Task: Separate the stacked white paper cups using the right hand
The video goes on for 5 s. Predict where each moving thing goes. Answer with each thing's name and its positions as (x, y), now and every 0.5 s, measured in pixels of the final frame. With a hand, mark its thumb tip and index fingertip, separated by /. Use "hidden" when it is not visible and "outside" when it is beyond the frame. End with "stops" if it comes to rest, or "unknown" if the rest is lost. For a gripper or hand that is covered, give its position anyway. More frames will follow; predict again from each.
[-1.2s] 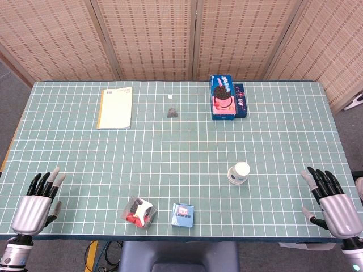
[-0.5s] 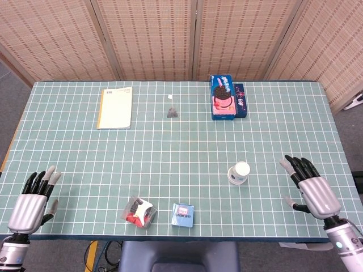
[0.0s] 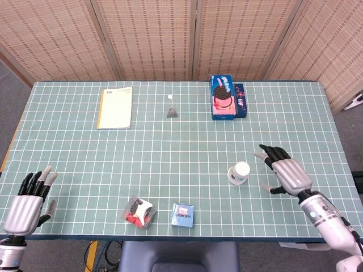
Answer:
white paper cup: (239, 172) (239, 172) (239, 172) (239, 172) (239, 172) (238, 170) (239, 168) (240, 168) (243, 165) (255, 163) (268, 167)
right robot hand: (263, 186)/(255, 153) (255, 182)/(246, 152) (251, 182)/(243, 153) (248, 181)/(240, 155) (246, 179)/(239, 158) (244, 176)/(238, 157) (246, 175)/(239, 155) (248, 175)/(241, 155) (251, 173)/(245, 153) (262, 171)/(257, 150) (276, 175)/(272, 154)

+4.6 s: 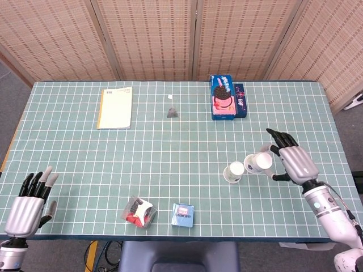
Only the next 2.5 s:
white paper cup: (258, 163) (271, 168) (264, 169) (260, 170) stops
right robot hand: (265, 171)/(261, 150) (278, 176)/(275, 155) (271, 175)/(267, 156) (267, 176)/(263, 152) (272, 178)/(267, 144) (277, 180)/(271, 142)

